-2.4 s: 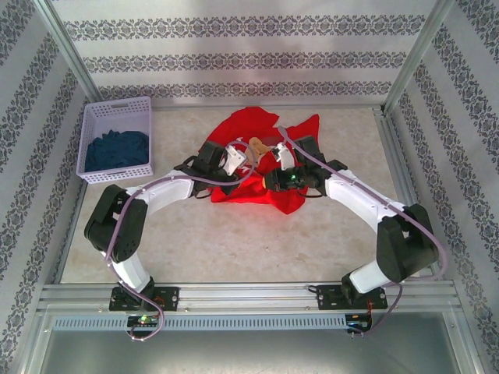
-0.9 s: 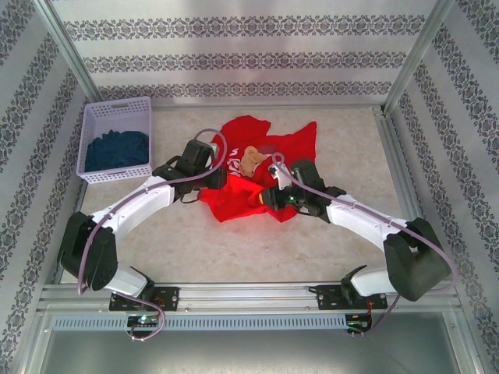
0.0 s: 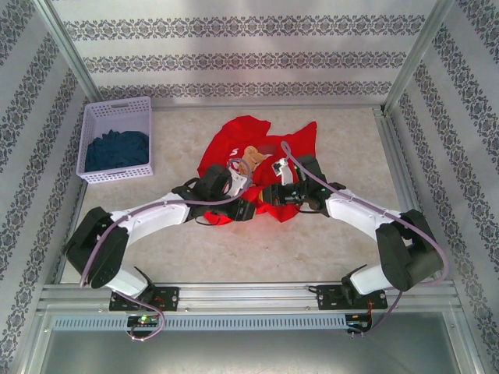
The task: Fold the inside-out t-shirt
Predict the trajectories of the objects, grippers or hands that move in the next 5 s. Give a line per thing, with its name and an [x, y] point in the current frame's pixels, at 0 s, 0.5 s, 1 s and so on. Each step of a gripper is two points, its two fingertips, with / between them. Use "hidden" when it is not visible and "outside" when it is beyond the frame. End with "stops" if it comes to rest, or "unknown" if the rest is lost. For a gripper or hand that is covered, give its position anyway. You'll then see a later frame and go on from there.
robot's left gripper: [249, 210]/[255, 212] [244, 194]/[256, 198] [256, 196]/[256, 196] [253, 195]/[253, 195] [247, 193]/[247, 193] [246, 191]/[246, 191] [245, 192]/[246, 192] [240, 186]/[241, 185] [211, 181]/[224, 179] [232, 197]/[242, 193] [243, 197]/[243, 197]
robot's right gripper: [260, 196]/[261, 196] [262, 198]/[262, 198] [271, 196]/[271, 196] [276, 192]/[279, 190] [275, 200]/[287, 194] [252, 210]/[259, 203] [253, 207]/[253, 206] [255, 206]/[256, 206] [247, 202]/[247, 202] [242, 204]/[243, 204] [242, 205]/[242, 205]

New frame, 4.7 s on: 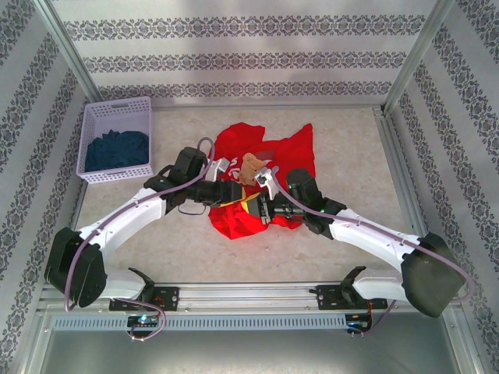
robot's left gripper: [238, 200]/[246, 197] [239, 194]/[239, 194] [232, 196]/[232, 196] [213, 178]/[213, 178] [227, 187]/[227, 187] [227, 187]/[227, 187] [208, 184]/[208, 184] [202, 188]/[215, 190] [224, 199]/[236, 202] [212, 196]/[226, 198] [231, 203]/[231, 203]
robot's right gripper: [243, 204]/[243, 204] [252, 203]/[259, 199] [260, 209]/[266, 206] [279, 185]/[280, 185] [269, 205]/[277, 200] [244, 210]/[253, 202] [248, 200]/[248, 200] [249, 201]/[250, 201] [251, 204]/[252, 204] [255, 205]/[255, 205] [267, 202]/[272, 201]

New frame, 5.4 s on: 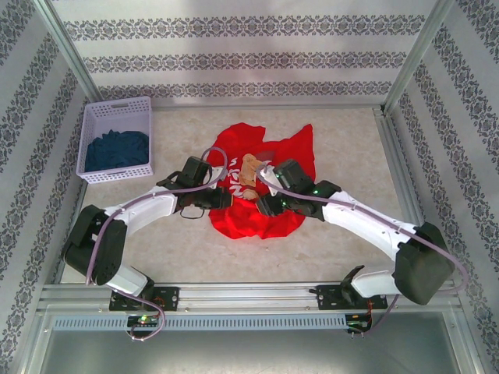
robot's left gripper: [232, 202]/[232, 202] [233, 199]/[233, 199] [232, 199]/[233, 199] [230, 199]/[231, 199] [221, 191]/[221, 191] [224, 208]/[224, 208] [222, 200]/[230, 200] [225, 204]/[235, 204] [236, 217]/[244, 219] [237, 212]/[246, 215] [242, 205]/[242, 205]
robot's right gripper: [260, 204]/[267, 199] [252, 217]/[259, 211] [253, 215]/[260, 210] [254, 211]/[254, 210] [267, 204]/[268, 204] [271, 207]/[271, 207] [277, 203]/[277, 203] [278, 200]/[279, 200] [287, 216]/[287, 216] stops

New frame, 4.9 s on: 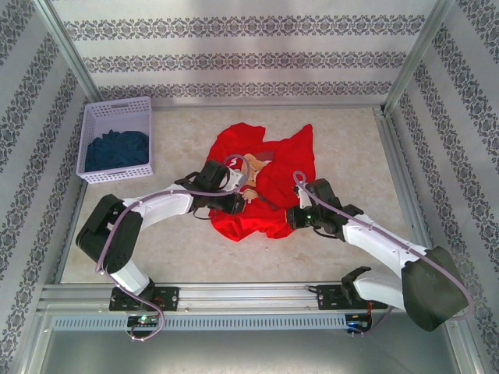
robot's left gripper: [243, 206]/[244, 207] [228, 194]/[229, 194] [223, 197]/[223, 197] [199, 171]/[200, 171] [208, 181]/[209, 181] [210, 182]/[210, 182] [208, 183]/[209, 183] [205, 181]/[208, 182] [215, 180]/[226, 186] [226, 183]/[226, 183] [200, 180]/[200, 180]
robot's right gripper: [288, 216]/[288, 215] [288, 199]/[289, 198] [278, 199]/[278, 199] [263, 181]/[263, 181] [259, 192]/[267, 187] [216, 200]/[228, 178] [214, 193]/[217, 186] [219, 189]/[219, 189] [226, 185]/[226, 184] [227, 186]/[227, 185] [275, 184]/[294, 180]

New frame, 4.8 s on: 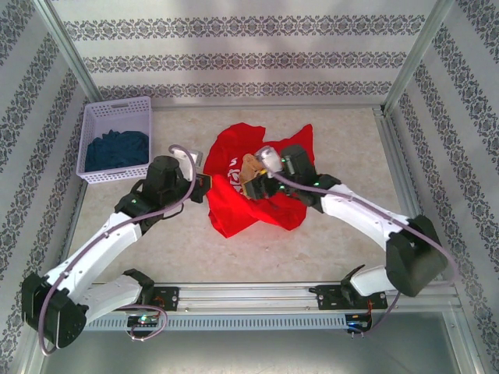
red t-shirt: [257, 178] [255, 178] [242, 170] [256, 176] [260, 178] [260, 178] [260, 178] [259, 176] [250, 159] [235, 136] [227, 131]
robot's left gripper: [211, 178]/[211, 178] [198, 183]/[198, 183] [177, 169]/[177, 169] [162, 169]/[162, 169] [166, 188]/[166, 188] [167, 187]/[168, 187] [167, 187]/[168, 187] [167, 187]/[167, 187] [143, 161]/[144, 161] [74, 75]/[74, 75] [50, 73]/[50, 73]
robot's right gripper: [245, 185]/[259, 176] [262, 189]/[277, 183] [291, 154]/[292, 153] [324, 195]/[328, 196] [316, 206]/[330, 210] [312, 195]/[327, 196] [312, 191]/[321, 190] [323, 186]/[324, 186] [340, 146]/[340, 146] [382, 83]/[382, 83] [395, 93]/[396, 93]

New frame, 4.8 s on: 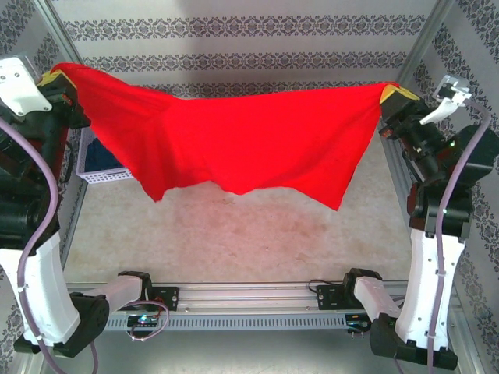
red t-shirt: [230, 136] [222, 122] [214, 108] [210, 158] [229, 181] [232, 189] [231, 195] [231, 197] [231, 196] [237, 186] [238, 184]
robot's left gripper: [58, 73]/[58, 73] [80, 42]/[80, 42] [56, 28]/[57, 28] outside [118, 29]/[118, 29] [174, 84]/[188, 83] [167, 104]/[186, 97] [184, 178]/[202, 171] [192, 174]/[209, 167] [202, 163]/[219, 157] [199, 150]/[220, 144]
robot's right gripper: [389, 87]/[390, 87] [377, 76]/[377, 76] [386, 65]/[386, 65] [424, 102]/[425, 102] [370, 73]/[371, 73] [319, 91]/[328, 92] [296, 150]/[307, 153] [287, 159]/[297, 163] [302, 149]/[309, 154] [310, 139]/[316, 143] [315, 142]/[326, 147]

